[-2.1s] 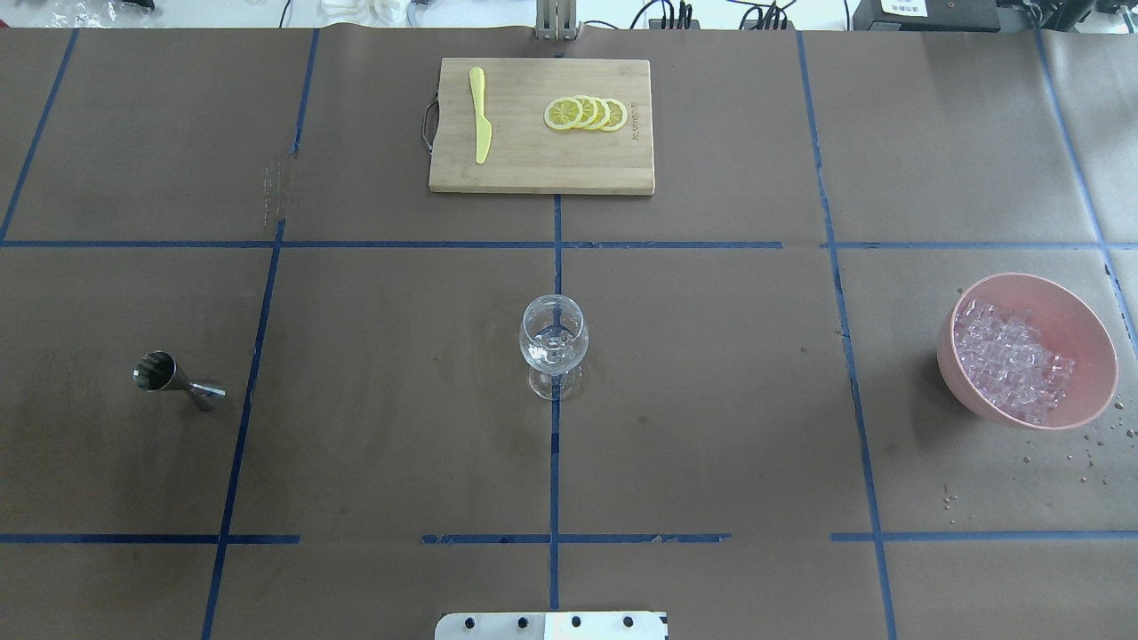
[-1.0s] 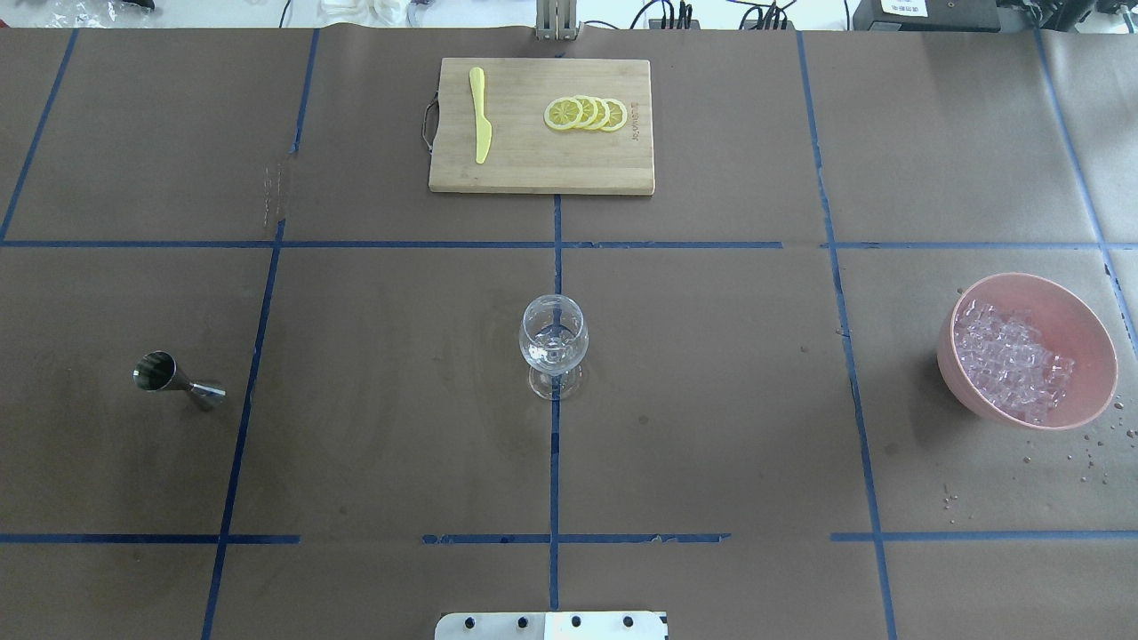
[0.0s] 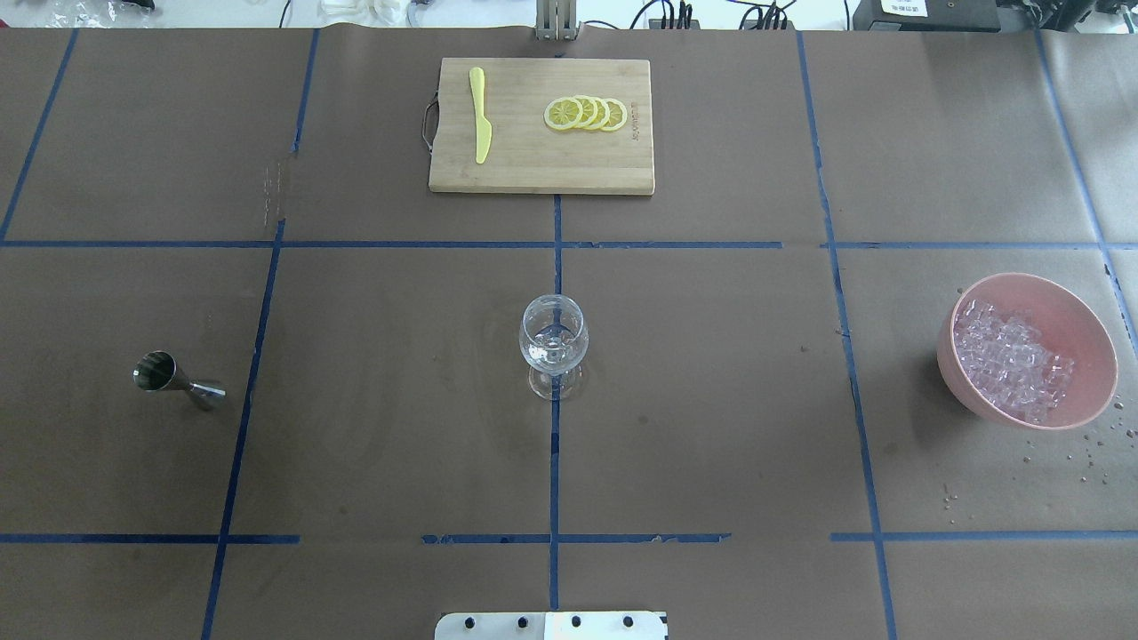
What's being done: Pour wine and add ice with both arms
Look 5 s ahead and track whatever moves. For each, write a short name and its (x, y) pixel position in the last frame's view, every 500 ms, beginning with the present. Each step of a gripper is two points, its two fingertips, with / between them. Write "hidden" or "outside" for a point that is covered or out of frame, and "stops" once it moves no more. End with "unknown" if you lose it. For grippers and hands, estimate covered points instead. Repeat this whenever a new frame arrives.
robot's left gripper: outside outside (1, 246)/(42, 287) (5, 328)/(55, 360) (7, 360)/(64, 383) (42, 390)/(100, 407) (89, 416)/(148, 435) (136, 410)/(199, 428) (138, 397)/(204, 412) (151, 397)/(216, 411) (145, 384)/(211, 397)

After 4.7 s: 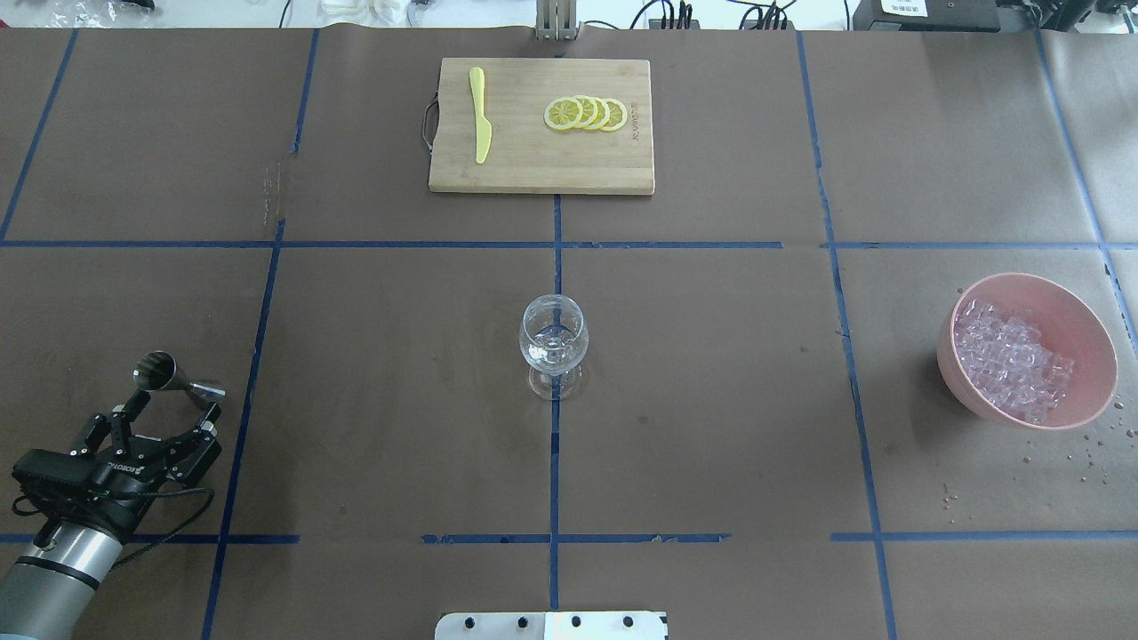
steel jigger: (178, 380) (178, 380) (177, 380) (171, 379) (174, 364) (194, 343) (235, 325) (331, 303) (401, 296) (467, 285) (502, 288)
robot's left gripper: (151, 393)/(217, 407) (145, 379)/(209, 391) (160, 373)/(218, 383) (181, 370)/(207, 374) (186, 356)/(202, 358) (204, 337)/(220, 340) (264, 309)/(280, 312) (338, 294)/(355, 300) (410, 291)/(426, 301) (457, 275)/(473, 286) (490, 284)/(502, 298)

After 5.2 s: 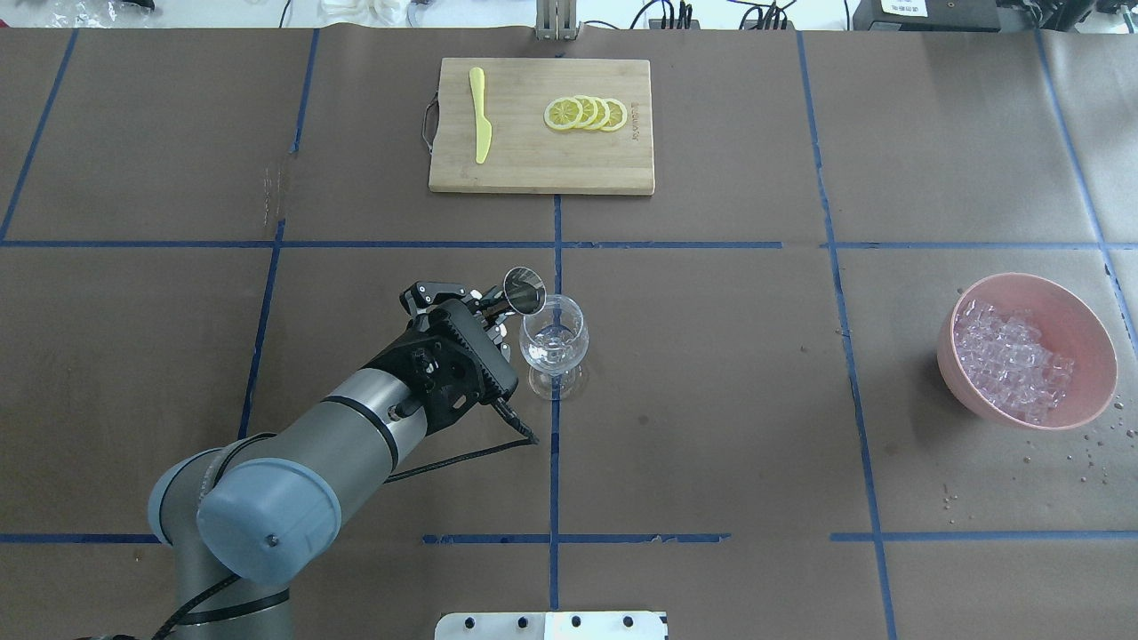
steel jigger: (507, 297) (505, 292) (506, 291) (505, 292) (499, 292) (495, 289) (494, 285) (495, 264) (458, 251) (401, 256) (295, 283)
robot's left gripper: (495, 294)/(506, 309) (487, 286)/(495, 303) (490, 281)/(495, 299) (491, 283)/(493, 301) (491, 278)/(489, 296) (494, 277)/(489, 294) (496, 275)/(490, 291) (496, 260)/(493, 278) (453, 236)/(458, 254) (366, 260)/(376, 276) (259, 295)/(272, 308)

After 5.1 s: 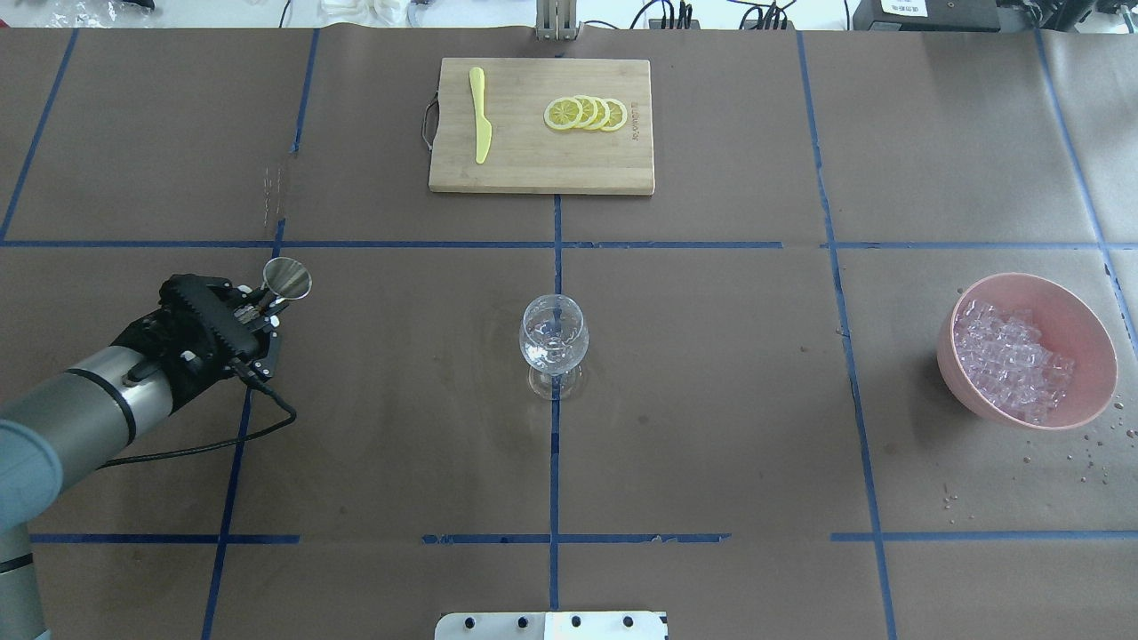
steel jigger: (277, 288) (169, 297) (99, 301) (119, 325) (138, 350) (166, 366) (164, 363) (171, 367) (175, 372) (178, 378) (179, 382)
robot's left gripper: (240, 298)/(253, 311) (138, 297)/(154, 307) (119, 301)/(135, 305) (148, 340)/(163, 344) (162, 361)/(176, 364) (181, 363)/(196, 366) (176, 357)/(191, 359) (189, 363)/(204, 366) (189, 367)/(204, 370) stops

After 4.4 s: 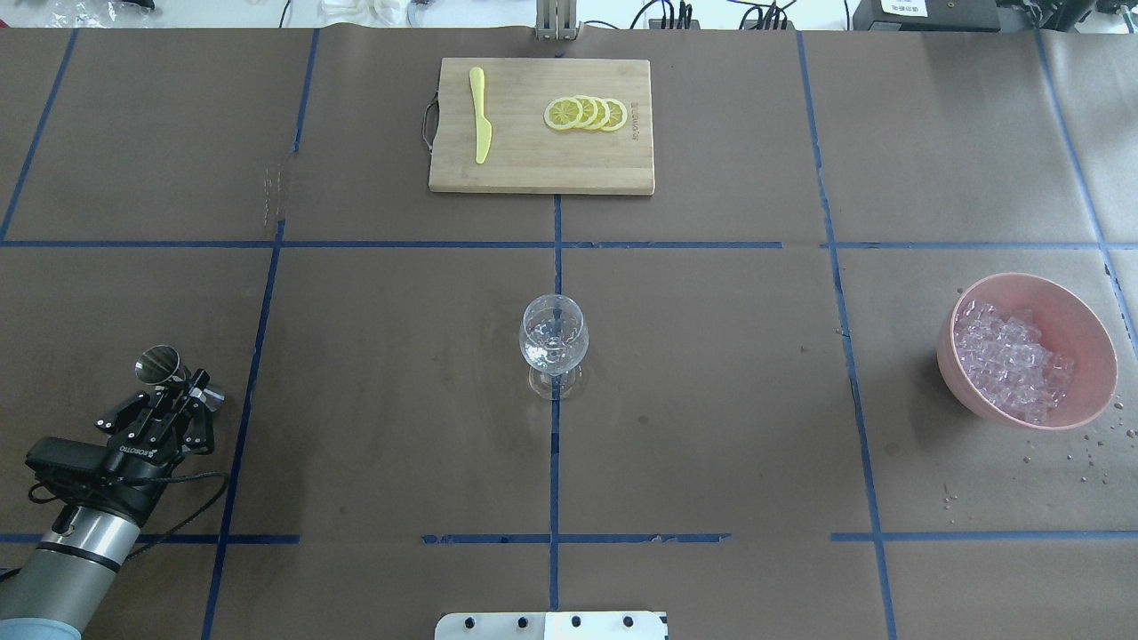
robot's left gripper: (191, 370)/(206, 373) (191, 373)/(208, 376) (189, 375)/(212, 380) (174, 385)/(238, 401) (152, 394)/(215, 420) (91, 412)/(148, 452) (19, 403)/(69, 452) outside/(17, 391) outside/(20, 343) stops
robot's right gripper: outside outside outside outside outside outside (1120, 274)/outside (1045, 327)/(1118, 332) (1006, 343)/(1077, 354) (999, 352)/(1057, 361) (1014, 358)/(1034, 361)

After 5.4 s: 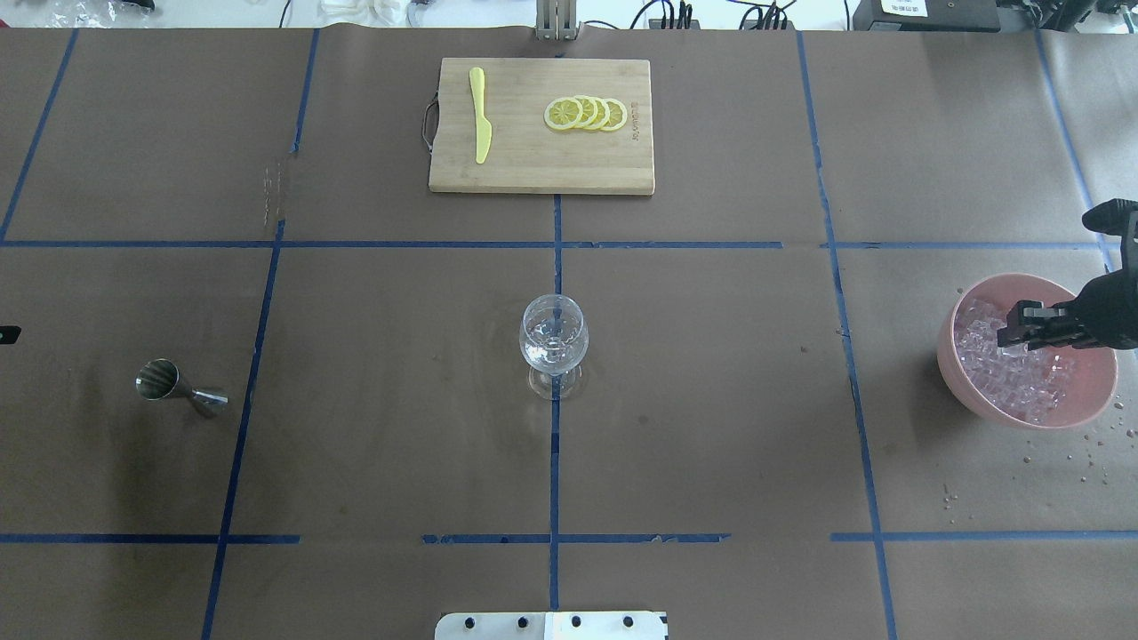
clear ice cube: (1012, 348) (966, 310) (743, 293) (597, 296) (567, 311) (558, 326) (555, 341) stops
robot's left gripper: outside/(17, 336) outside/(13, 337) outside/(15, 334) outside/(16, 333) outside/(16, 330) outside/(15, 330) outside/(16, 332) outside/(21, 346) outside/(7, 276) outside outside
robot's right gripper: (1002, 345)/(1021, 348) (886, 269)/(904, 276) (684, 260)/(704, 271) (584, 288)/(604, 299) (561, 300)/(581, 312) (543, 292)/(582, 316) (617, 233)/(686, 281) (802, 206)/(878, 244) (1013, 196)/(1089, 207) outside outside

